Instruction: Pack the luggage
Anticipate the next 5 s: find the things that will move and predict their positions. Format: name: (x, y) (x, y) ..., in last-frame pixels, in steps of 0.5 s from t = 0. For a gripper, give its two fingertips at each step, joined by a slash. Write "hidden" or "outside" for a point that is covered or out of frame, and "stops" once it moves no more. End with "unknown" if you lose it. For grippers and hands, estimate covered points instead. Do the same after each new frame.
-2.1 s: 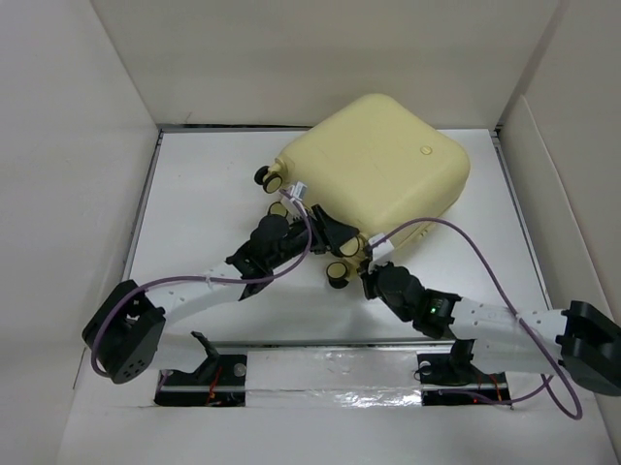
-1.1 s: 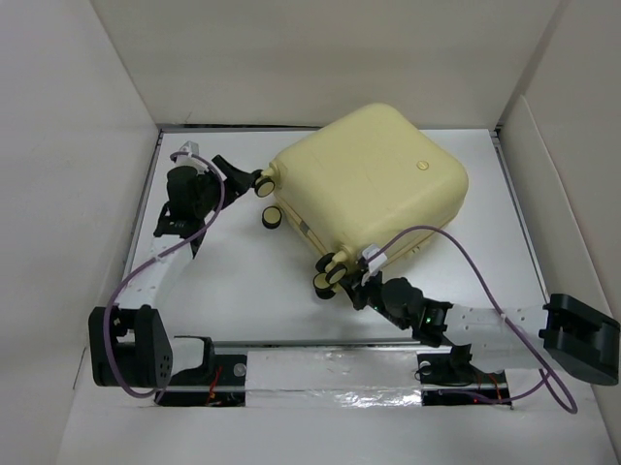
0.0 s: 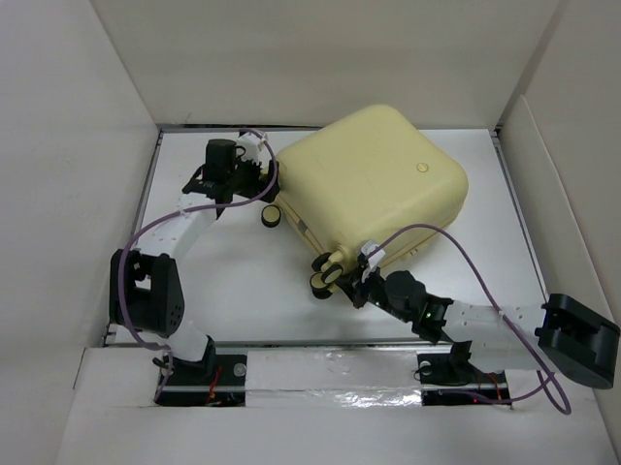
pale yellow wheeled suitcase: (367, 189) (367, 189) (369, 183) (372, 175) (373, 173) (372, 172) (372, 172) (371, 171) (364, 168) (363, 169) (370, 171)
robot's left gripper: (249, 180)/(280, 190) (254, 178)/(275, 185) (258, 188)/(279, 191) (321, 246)/(326, 248) (334, 232)/(342, 234) (273, 223)/(311, 224) (281, 203)/(307, 203) (295, 198)/(310, 199) (301, 211)/(316, 210) (320, 220)/(333, 219) (326, 222)/(339, 221)
robot's right gripper: (332, 280)/(332, 280) (332, 280)/(332, 280) (352, 273)/(352, 273) (417, 249)/(417, 249) (410, 248)/(410, 248) (410, 244)/(410, 244) (408, 248)/(408, 248) (404, 250)/(404, 250) (411, 235)/(411, 235) (388, 236)/(388, 236) (337, 246)/(337, 246)

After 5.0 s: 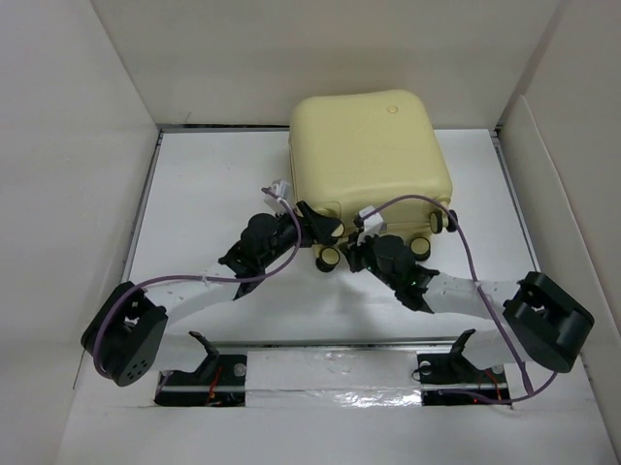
pale yellow wheeled suitcase: (370, 171) (364, 176) (356, 180) (355, 186) (354, 187) (354, 187) (353, 183) (353, 176) (355, 173) stops
robot's left gripper: (326, 222)/(339, 221) (312, 223)/(322, 220) (293, 216)/(303, 211) (300, 233)/(310, 230) (300, 233)/(309, 230) (292, 236)/(306, 232) (274, 253)/(276, 253) (275, 250)/(289, 249) (284, 234)/(297, 235) (288, 226)/(299, 226) (291, 225)/(295, 225)
robot's right gripper: (337, 246)/(337, 246) (303, 248)/(303, 248) (271, 248)/(279, 241) (295, 272)/(314, 255) (282, 250)/(309, 231) (283, 247)/(300, 236) (279, 238)/(294, 225) (276, 233)/(290, 219) (279, 227)/(292, 214) stops

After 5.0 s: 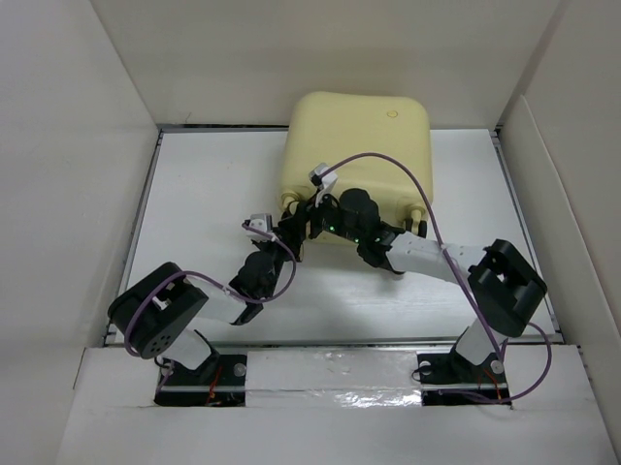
robot's left gripper: (291, 225)/(296, 225) (276, 215)/(279, 214) (274, 224)/(277, 224) (289, 240)/(299, 241) (281, 234)/(291, 235) (278, 230)/(286, 230) (283, 228)/(286, 228) (274, 215)/(276, 215) (283, 231)/(287, 231) (293, 238)/(298, 239) (294, 243)/(302, 245)
robot's right gripper: (276, 223)/(289, 212) (278, 229)/(291, 218) (278, 240)/(290, 228) (269, 231)/(281, 218) (269, 231)/(281, 218) (269, 231)/(281, 218) (271, 229)/(284, 217) stops

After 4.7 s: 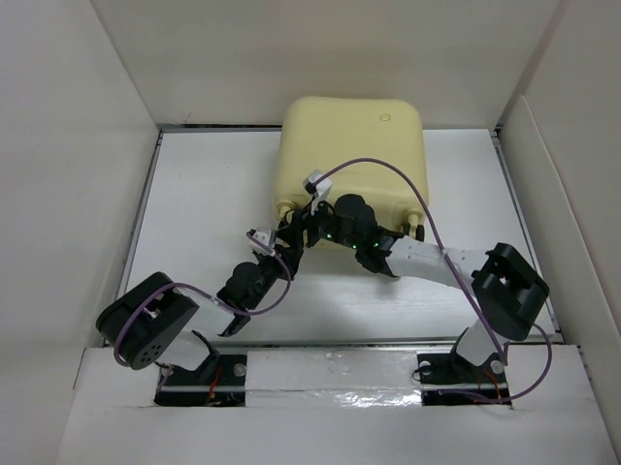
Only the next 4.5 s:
pale yellow wheeled suitcase: (351, 175) (351, 175) (351, 175) (352, 174) (352, 173) (353, 176) (359, 183) (362, 191) (361, 197) (360, 201)
robot's left gripper: (297, 246)/(301, 247) (291, 240)/(301, 242) (291, 236)/(301, 238) (293, 234)/(299, 235) (295, 235)/(297, 235) (285, 235)/(288, 235) (275, 229)/(278, 230) (280, 224)/(287, 226) (211, 207)/(231, 199) (212, 211)/(237, 208)
robot's right gripper: (275, 231)/(288, 219) (276, 231)/(288, 219) (279, 232)/(293, 220) (282, 233)/(297, 219) (281, 233)/(295, 219) (281, 235)/(295, 221) (299, 252)/(312, 236) (313, 259)/(326, 242) (290, 274)/(308, 242) (398, 203)/(436, 188)

